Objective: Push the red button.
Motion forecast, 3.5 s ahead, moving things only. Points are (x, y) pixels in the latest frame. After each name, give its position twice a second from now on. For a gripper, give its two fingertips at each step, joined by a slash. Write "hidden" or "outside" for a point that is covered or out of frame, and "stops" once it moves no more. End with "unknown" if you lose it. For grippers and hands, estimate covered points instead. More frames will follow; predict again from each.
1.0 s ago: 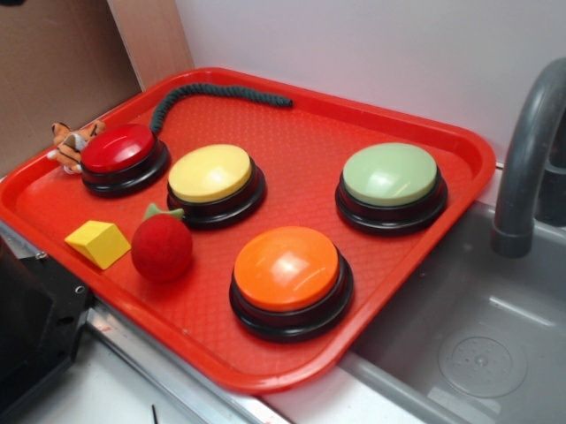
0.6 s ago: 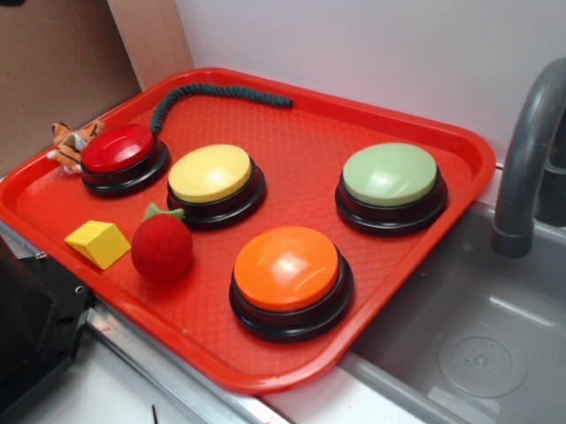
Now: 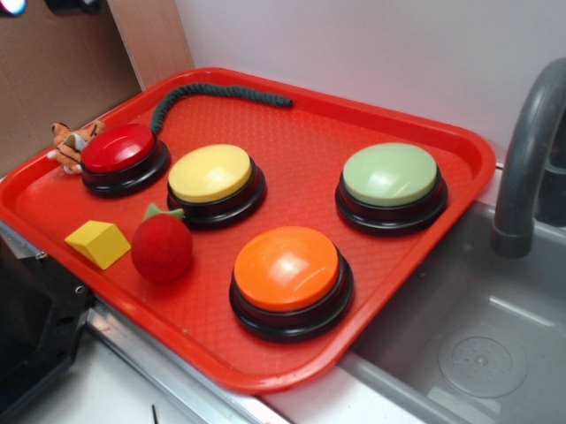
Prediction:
robot's right gripper: (21, 16)/(85, 13) (72, 88)/(137, 78) (88, 139)/(148, 134) (89, 142)/(148, 137) (54, 85)/(120, 81) (31, 37)/(98, 30) (25, 20)/(91, 11) (38, 16)/(101, 11)

